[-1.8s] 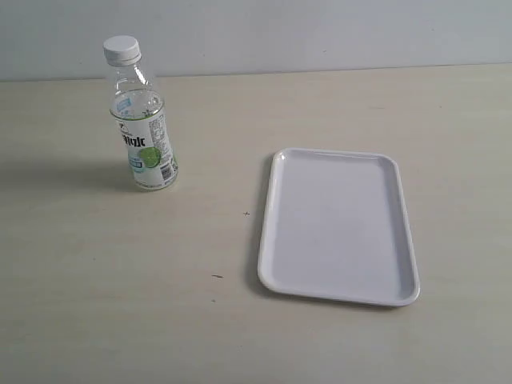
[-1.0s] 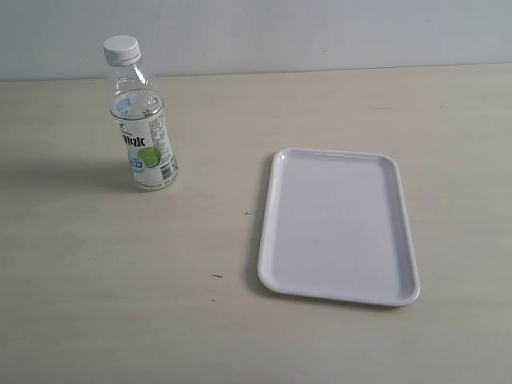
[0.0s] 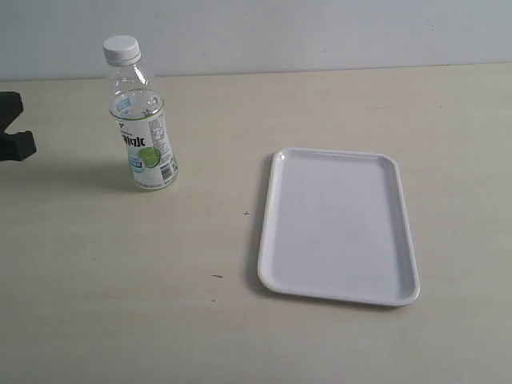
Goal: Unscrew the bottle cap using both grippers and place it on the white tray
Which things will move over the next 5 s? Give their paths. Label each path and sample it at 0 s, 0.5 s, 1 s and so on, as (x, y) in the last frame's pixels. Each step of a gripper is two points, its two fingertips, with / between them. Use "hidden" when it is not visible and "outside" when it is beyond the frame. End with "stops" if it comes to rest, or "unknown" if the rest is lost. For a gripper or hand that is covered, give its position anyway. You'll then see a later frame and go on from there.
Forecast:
robot's left gripper: (25, 100)/(25, 100) (65, 125)/(66, 126) (100, 151)/(101, 152) (119, 157)/(121, 160) (106, 140)/(134, 174) (130, 138)/(158, 170) (150, 134)/(179, 165) (150, 141)/(179, 168) (157, 138)/(185, 163) stops

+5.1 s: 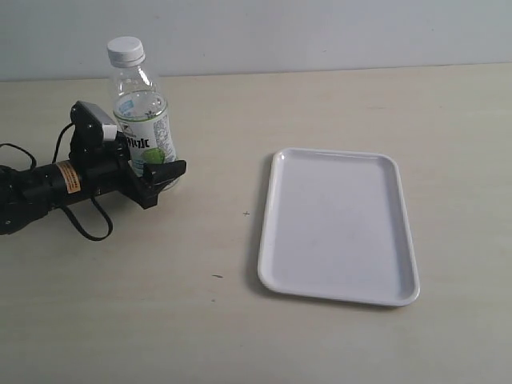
white bottle cap: (126, 50) (126, 50) (126, 50) (126, 50) (126, 50) (126, 50) (126, 50) (130, 53) (135, 56) (138, 58) (139, 58)
robot's left gripper: (160, 140)/(186, 164) (160, 140)/(186, 164) (160, 140)/(186, 164) (160, 140)/(186, 164) (161, 140)/(186, 164) (161, 140)/(186, 164) (161, 140)/(186, 164) (160, 140)/(184, 168) (163, 142)/(186, 172) stops
robot's right gripper: outside outside outside outside outside outside (363, 45)/(367, 45) (241, 66)/(259, 66) (196, 71)/(224, 57) (266, 132)/(266, 131) (241, 67)/(253, 60)

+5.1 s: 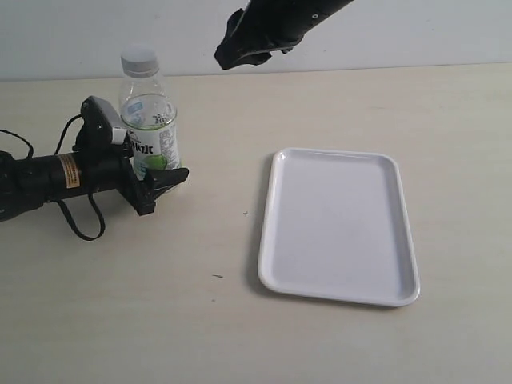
robot's right gripper: (222, 64)/(242, 49) (172, 60)/(200, 39) (129, 83)/(150, 43) (130, 73)/(158, 40) (126, 69)/(161, 47) (124, 64)/(161, 43) (149, 15)/(166, 6) outside outside outside outside

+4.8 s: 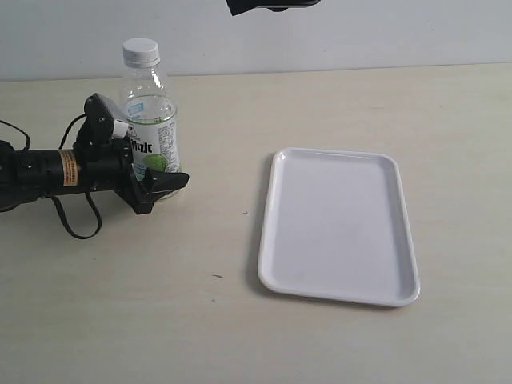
white bottle cap: (141, 51) (143, 54) (150, 59) (153, 59) stops
robot's right gripper: outside outside (207, 40)/(245, 30) (164, 47)/(206, 37) (135, 57)/(179, 47) (128, 57)/(172, 47) (135, 67)/(170, 58) (141, 72)/(166, 57) (153, 84)/(157, 55) (162, 87)/(157, 55) (131, 49)/(176, 38)

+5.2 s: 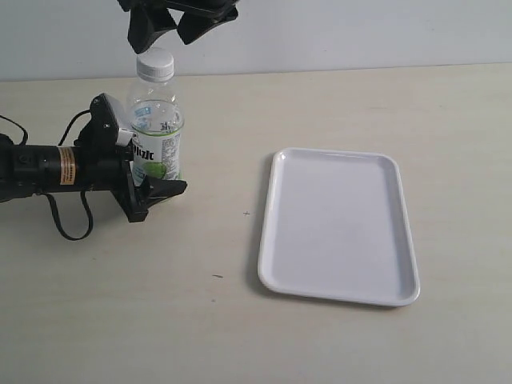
robot's right gripper: (134, 47)/(181, 39) (137, 58)/(183, 50) (134, 65)/(177, 55) (137, 71)/(174, 60) (141, 71)/(168, 59) (151, 82)/(159, 56) (169, 90)/(159, 58) (165, 94)/(161, 48) (134, 39)/(185, 33) (132, 60)/(182, 54) (134, 68)/(181, 61)

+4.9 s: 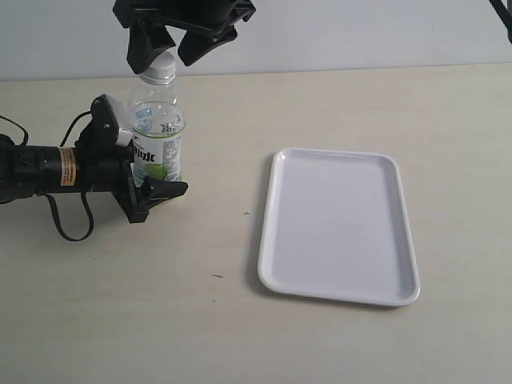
white bottle cap: (158, 66) (162, 62) (164, 64) (161, 63) (161, 63) (165, 39) (206, 16) (295, 79) (350, 167) (357, 206) (351, 210)
robot's right gripper: (133, 68)/(181, 61) (142, 63)/(174, 58) (145, 72)/(168, 56) (158, 84)/(154, 52) (161, 85)/(152, 52) (166, 66)/(163, 33) (182, 39)/(191, 8) (296, 52)/(319, 37) (333, 180)/(354, 165) (332, 203)/(355, 188) (331, 219)/(353, 204)

